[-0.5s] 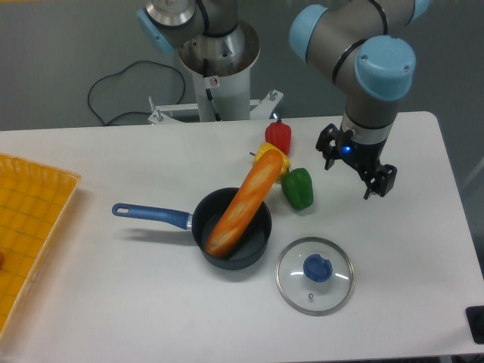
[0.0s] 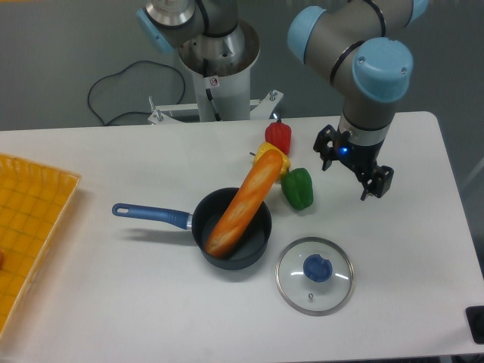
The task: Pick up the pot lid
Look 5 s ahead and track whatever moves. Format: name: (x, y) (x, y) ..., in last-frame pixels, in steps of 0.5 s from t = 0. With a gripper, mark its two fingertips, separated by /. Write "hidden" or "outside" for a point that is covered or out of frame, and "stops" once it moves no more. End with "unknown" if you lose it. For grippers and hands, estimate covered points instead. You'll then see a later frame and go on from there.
gripper: (365, 197)/(329, 170) (351, 190)/(316, 166) (364, 206)/(324, 185) (358, 244)/(319, 226) (347, 258)/(311, 236) (349, 266)/(313, 245) (342, 275)/(306, 253) (337, 279)/(302, 257) (332, 279)/(301, 260) (328, 278)/(304, 263) (328, 276)/(308, 263)

